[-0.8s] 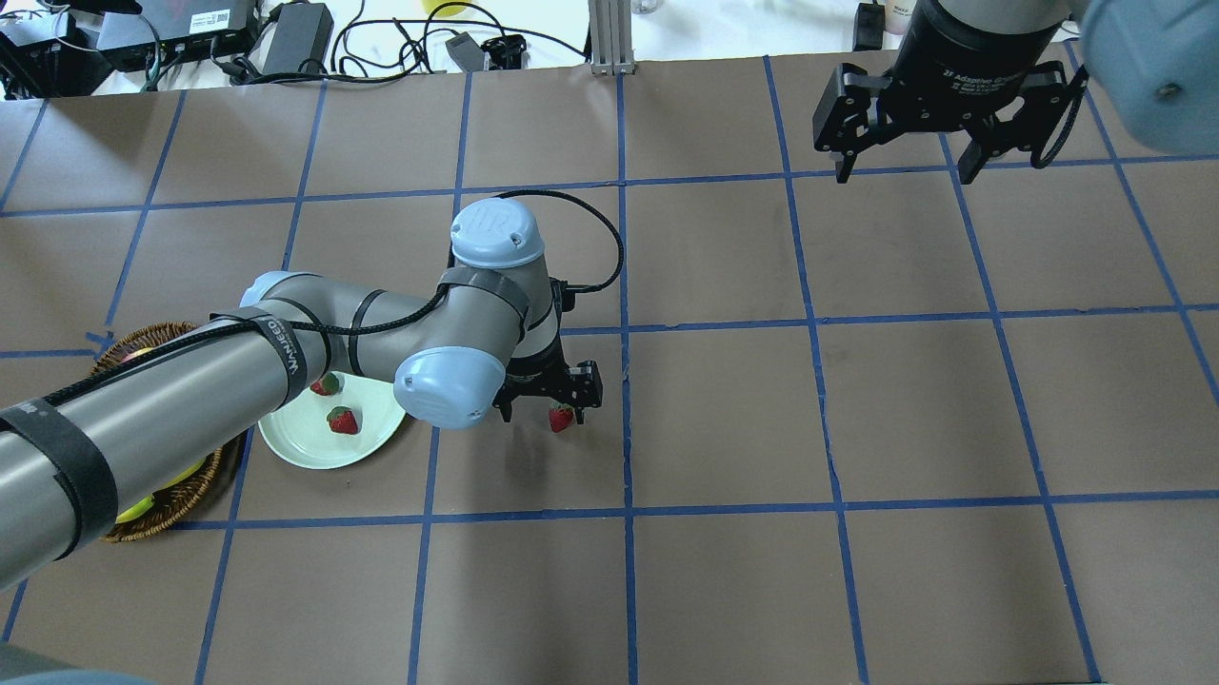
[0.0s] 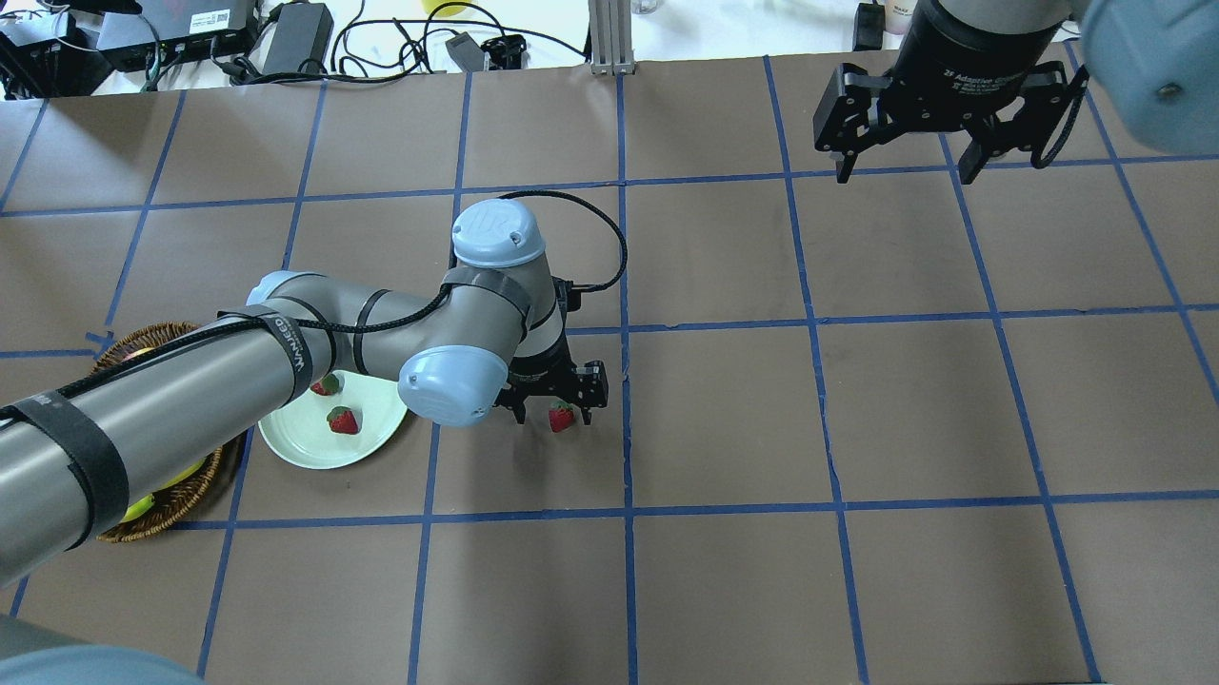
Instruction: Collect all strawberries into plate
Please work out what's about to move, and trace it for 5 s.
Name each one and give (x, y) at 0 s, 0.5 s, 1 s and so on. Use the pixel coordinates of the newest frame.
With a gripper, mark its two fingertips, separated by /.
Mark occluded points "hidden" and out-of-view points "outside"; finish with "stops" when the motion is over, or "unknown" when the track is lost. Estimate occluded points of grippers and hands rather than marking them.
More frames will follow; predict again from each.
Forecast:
red strawberry: (560, 419) (555, 417) (547, 378) (451, 291) (412, 314) (377, 344) (351, 366) (375, 358) (383, 363) stops
robot's left gripper: (525, 418)/(585, 417) (539, 421)/(577, 420) (542, 382)/(565, 382) (446, 293)/(470, 292) (370, 310)/(394, 308) (336, 361)/(359, 359) (323, 368)/(364, 364) (260, 294)/(336, 287) (163, 211)/(258, 207) (208, 186)/(308, 178) (248, 185)/(350, 176)

